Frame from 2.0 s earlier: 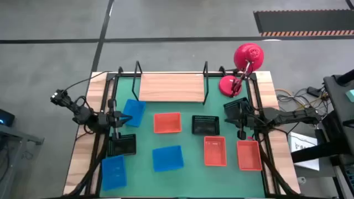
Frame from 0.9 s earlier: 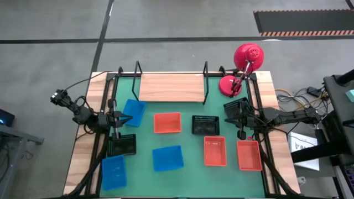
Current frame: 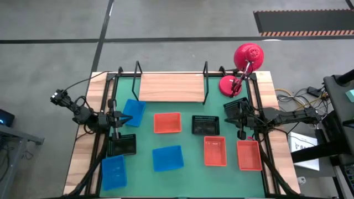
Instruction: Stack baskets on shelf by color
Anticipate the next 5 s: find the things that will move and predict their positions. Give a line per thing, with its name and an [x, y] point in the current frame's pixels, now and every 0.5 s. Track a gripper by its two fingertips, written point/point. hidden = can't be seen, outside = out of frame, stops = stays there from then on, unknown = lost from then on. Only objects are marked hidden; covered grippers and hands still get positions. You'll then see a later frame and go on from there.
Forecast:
robot's left gripper: [135, 119]/[135, 119] [135, 119]/[135, 119] [128, 114]/[128, 114] [125, 111]/[125, 111] [129, 115]/[129, 115] [125, 111]/[125, 111] stops
robot's right gripper: [223, 122]/[223, 122] [223, 122]/[223, 122] [223, 121]/[223, 121] [224, 119]/[224, 119] [221, 117]/[221, 117] [205, 130]/[205, 130] [186, 141]/[186, 141] [179, 134]/[179, 134] [179, 127]/[176, 124] [182, 122]/[178, 120] [180, 125]/[179, 125]

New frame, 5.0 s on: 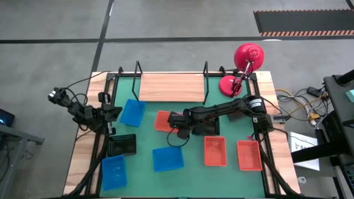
red plastic basket: [169, 122] [161, 113] [163, 86] [165, 82] [166, 85] [166, 85] [165, 86] [165, 86] [160, 86] stops
robot's left gripper: [126, 111]/[126, 111] [126, 111]/[126, 111] [126, 111]/[126, 111] [126, 111]/[126, 111] [126, 111]/[126, 111] [126, 111]/[126, 111] [127, 111]/[127, 111] [126, 111]/[126, 111] [126, 111]/[126, 111] [127, 112]/[127, 112] [141, 110]/[141, 110]
robot's right gripper: [180, 125]/[179, 125] [169, 121]/[169, 121] [162, 99]/[162, 99] [165, 94]/[165, 94] [164, 95]/[165, 93] [166, 92]/[166, 89] [179, 81]/[179, 81] [177, 84]/[177, 84] [167, 89]/[167, 89] [168, 100]/[168, 100] [188, 124]/[188, 124]

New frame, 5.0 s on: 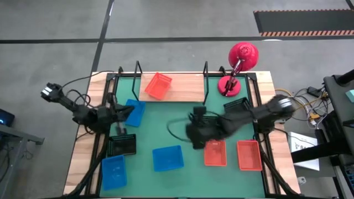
red plastic basket: [158, 86] [158, 86] [158, 86] [156, 86] [153, 84] [152, 84] stops
robot's left gripper: [141, 110]/[141, 110] [175, 126]/[175, 126] [171, 104]/[171, 104] [173, 87]/[173, 87] [165, 78]/[165, 78] [163, 81]/[163, 81] [161, 82]/[161, 82] [161, 93]/[161, 93] [142, 126]/[142, 126] [134, 130]/[134, 130] [132, 125]/[132, 128]
robot's right gripper: [188, 124]/[188, 124] [202, 128]/[202, 128] [215, 120]/[215, 120] stops

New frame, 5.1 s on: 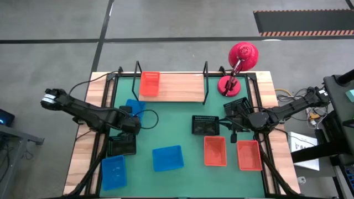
blue plastic basket: [133, 113] [133, 113] [132, 113] [157, 108] [181, 103] [177, 86] [173, 85] [172, 84] stops
robot's left gripper: [133, 123]/[133, 128] [134, 121]/[133, 127] [135, 125]/[135, 125] [149, 124]/[149, 124] [177, 114]/[177, 114] [178, 95]/[178, 95] [176, 92]/[176, 92] [174, 91]/[174, 92] [174, 89]/[175, 91] stops

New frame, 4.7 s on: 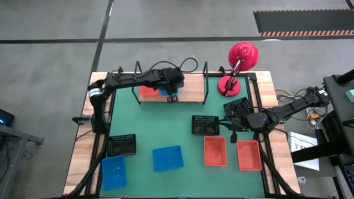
robot's left gripper: [175, 86]/[175, 88] [175, 88]/[175, 90] [177, 90]/[177, 92] [180, 88]/[180, 90] [177, 94]/[177, 96] [177, 101]/[177, 102] [178, 98]/[178, 98] [181, 94]/[181, 94] [189, 119]/[189, 119] [181, 118]/[181, 118] [172, 114]/[172, 114]
robot's right gripper: [216, 122]/[216, 122] [216, 122]/[216, 122] [216, 122]/[216, 122] [216, 122]/[216, 122] [216, 122]/[216, 122] [216, 122]/[216, 122] [216, 122]/[216, 122] [216, 122]/[216, 122] [215, 125]/[215, 125] [212, 131]/[211, 128] [222, 129]/[219, 124]

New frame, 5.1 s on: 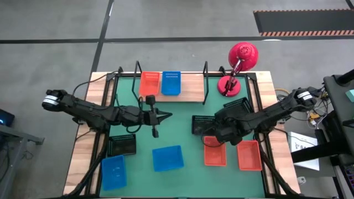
black plastic basket: [206, 125] [203, 123] [195, 118] [186, 110] [191, 93] [192, 86] [193, 81] [193, 82] stops
robot's left gripper: [172, 114]/[172, 114] [172, 114]/[172, 114] [172, 114]/[172, 114] [164, 103]/[164, 103] [156, 104]/[156, 104] stops
robot's right gripper: [222, 129]/[219, 125] [219, 127]/[216, 124] [211, 128]/[211, 128] [193, 123]/[193, 123] [193, 107]/[193, 107] [193, 97]/[193, 97] [194, 91]/[194, 91] [193, 92]/[193, 92] [193, 92]/[193, 90] [192, 96]/[192, 94] [191, 95]/[191, 92]

